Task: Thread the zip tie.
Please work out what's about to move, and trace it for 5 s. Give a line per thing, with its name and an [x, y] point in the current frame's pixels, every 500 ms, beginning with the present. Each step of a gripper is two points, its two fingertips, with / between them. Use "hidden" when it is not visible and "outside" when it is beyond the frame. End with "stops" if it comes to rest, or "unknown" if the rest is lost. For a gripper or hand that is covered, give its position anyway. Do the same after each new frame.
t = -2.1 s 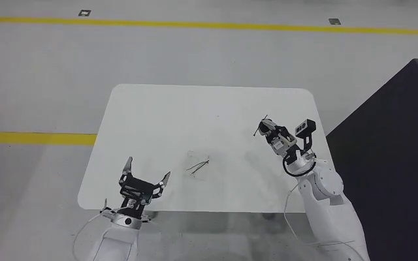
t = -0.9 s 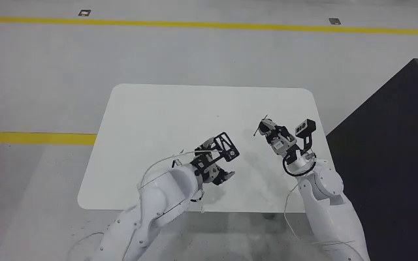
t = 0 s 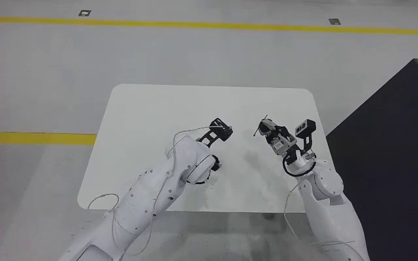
robot's left gripper: [195, 143]/[222, 168] [191, 155]/[206, 166] [189, 163]/[203, 173] [192, 163]/[204, 172] [193, 164]/[203, 171] [197, 167]/[199, 168] [199, 166]/[199, 167] [193, 162]/[203, 169] [196, 162]/[202, 167] stops

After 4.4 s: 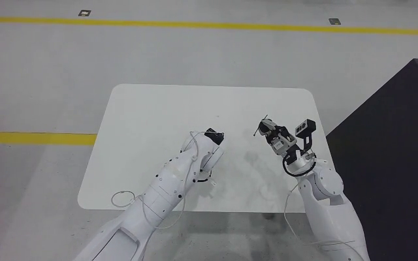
robot's left gripper: [197, 163]/[202, 167] [198, 162]/[203, 166] [201, 164]/[204, 166] [202, 163]/[206, 167] [199, 165]/[205, 169] [203, 165]/[203, 166] [203, 163]/[203, 163] [195, 158]/[196, 158] [195, 160]/[196, 161] [192, 155]/[203, 163] [199, 160]/[207, 167]

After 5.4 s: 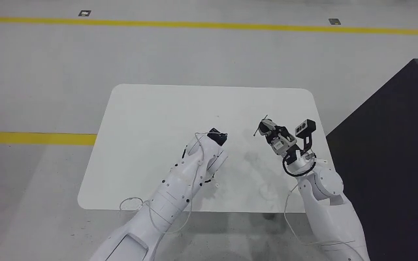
robot's left gripper: [198, 161]/[205, 167] [199, 163]/[205, 168] [199, 159]/[205, 164] [195, 159]/[201, 164] [196, 159]/[202, 164] [193, 158]/[199, 163] [195, 162]/[196, 162] [192, 160]/[198, 164] [189, 157]/[197, 163] [190, 154]/[198, 161] [197, 164]/[203, 171]

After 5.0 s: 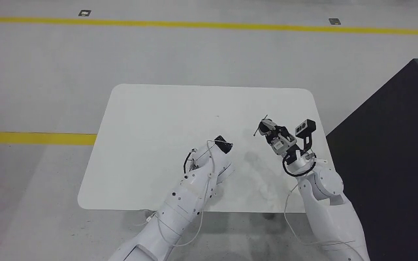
robot's left gripper: [197, 164]/[203, 171] [199, 165]/[207, 171] [206, 170]/[213, 176] [204, 170]/[210, 176] [204, 169]/[210, 174] [203, 170]/[208, 175] [204, 172]/[209, 176] [207, 172]/[207, 172] [205, 163]/[205, 163] [201, 160]/[202, 160] [195, 149]/[195, 149]
robot's right gripper: [262, 119]/[262, 119] [262, 119]/[262, 119] [262, 119]/[262, 119] [262, 119]/[262, 119] [262, 119]/[262, 119] [262, 119]/[262, 119] [262, 119]/[262, 119] [262, 119]/[262, 119] [262, 119]/[262, 119] [262, 119]/[262, 119] [277, 113]/[277, 114]

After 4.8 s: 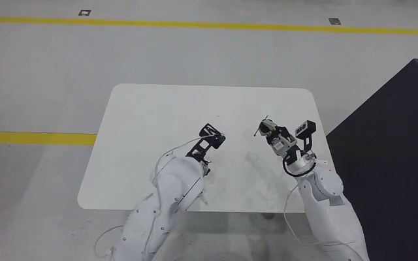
black zip tie: [202, 167] [210, 166] [217, 164] [223, 166] [230, 172] [250, 189] [250, 182] [250, 175] [251, 173] [250, 170] [250, 168]
black zip tie: [261, 126] [261, 124] [261, 122] [262, 121] [264, 121] [275, 121] [269, 128] [264, 134] [260, 138] stops
robot's left gripper: [202, 159]/[203, 160] [193, 142]/[193, 142] [197, 145]/[197, 145] [226, 169]/[226, 170] [227, 175]/[227, 175] [248, 194]/[248, 195] [252, 189]/[252, 189] [252, 179]/[252, 179] [251, 179]/[251, 179] [250, 175]/[250, 175] [249, 172]/[249, 172]
robot's right gripper: [263, 120]/[262, 120] [270, 113]/[270, 114] [270, 112]/[270, 113] [266, 113]/[266, 113] [265, 115]/[265, 115] [276, 116]/[275, 116] [257, 135]/[257, 135] [259, 132]/[259, 132] stops

